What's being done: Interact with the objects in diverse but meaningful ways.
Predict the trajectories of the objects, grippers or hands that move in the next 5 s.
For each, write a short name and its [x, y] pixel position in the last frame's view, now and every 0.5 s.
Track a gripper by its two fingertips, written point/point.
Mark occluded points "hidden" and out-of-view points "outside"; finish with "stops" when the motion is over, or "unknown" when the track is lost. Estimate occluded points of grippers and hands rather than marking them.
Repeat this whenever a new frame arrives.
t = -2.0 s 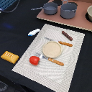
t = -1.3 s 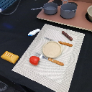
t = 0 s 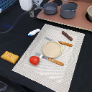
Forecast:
white and blue toy fish: [34, 32] [34, 32] [34, 32] [34, 32] [34, 32] [34, 32] [34, 32] [34, 32] [34, 33] [34, 32] [35, 27]
gripper: [31, 12]/[37, 5] [32, 18]/[34, 10] [34, 22]/[32, 14] [35, 26]/[31, 18] [36, 29]/[32, 22] [36, 31]/[32, 24] [35, 31]/[32, 24] [35, 34]/[32, 27] [35, 34]/[32, 28] [35, 33]/[34, 32] [37, 28]/[35, 26]

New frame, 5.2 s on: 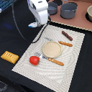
white and blue toy fish: [35, 24] [39, 22] [44, 24] [46, 29] [49, 35] [51, 40] [52, 47] [51, 55] [49, 63] hidden hidden
gripper: [37, 23]/[36, 21] [42, 19]/[40, 18] [47, 20]/[45, 19] [49, 27]/[48, 25] [51, 35]/[50, 33] [54, 38]/[53, 35] [57, 42]/[55, 40] [55, 52]/[54, 49] [51, 60]/[50, 57] [50, 65]/[50, 61] [48, 68]/[49, 61]

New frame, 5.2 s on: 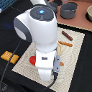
gripper: [47, 71]/[48, 60] [52, 71]/[53, 57] [56, 67]/[56, 53] [49, 67]/[53, 53] [44, 69]/[50, 55] [43, 67]/[49, 54] [43, 66]/[49, 52] [45, 65]/[50, 51] [52, 61]/[54, 47] [65, 51]/[62, 38] [73, 41]/[68, 29]

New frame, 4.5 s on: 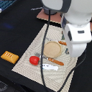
gripper: [65, 51]/[62, 38] [73, 41]/[68, 29] [76, 33]/[73, 23] [71, 33]/[74, 23] [68, 31]/[73, 23] [66, 31]/[76, 26] [64, 30]/[74, 27] [64, 33]/[74, 30] [63, 36]/[73, 33] [62, 37]/[72, 34] [63, 37]/[71, 34]

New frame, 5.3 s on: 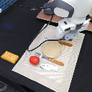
brown toy sausage: [67, 36] [69, 35] [76, 23] [73, 19] [70, 16] [67, 13] [62, 16] [59, 20] [57, 26] [56, 34] [54, 41]
gripper: [64, 37]/[70, 35] [68, 35]/[70, 35] [75, 24]/[77, 24] [76, 15]/[78, 14] [71, 12]/[73, 12] [66, 12]/[68, 12] [61, 14]/[63, 14] [56, 18]/[59, 18] [55, 25]/[58, 25] [54, 33]/[57, 32] [51, 41]/[54, 40]

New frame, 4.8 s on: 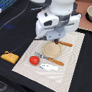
brown toy sausage: [55, 39] [52, 45] [52, 46] [53, 48] [53, 49] [52, 50] [53, 49] stops
gripper: [53, 38]/[56, 37] [49, 44]/[52, 44] [50, 45]/[52, 44] [50, 47]/[53, 46] [50, 47]/[53, 47] [49, 48]/[54, 47] [46, 47]/[58, 45] [44, 41]/[58, 38] [39, 39]/[51, 34] [31, 41]/[43, 34] [26, 49]/[36, 40]

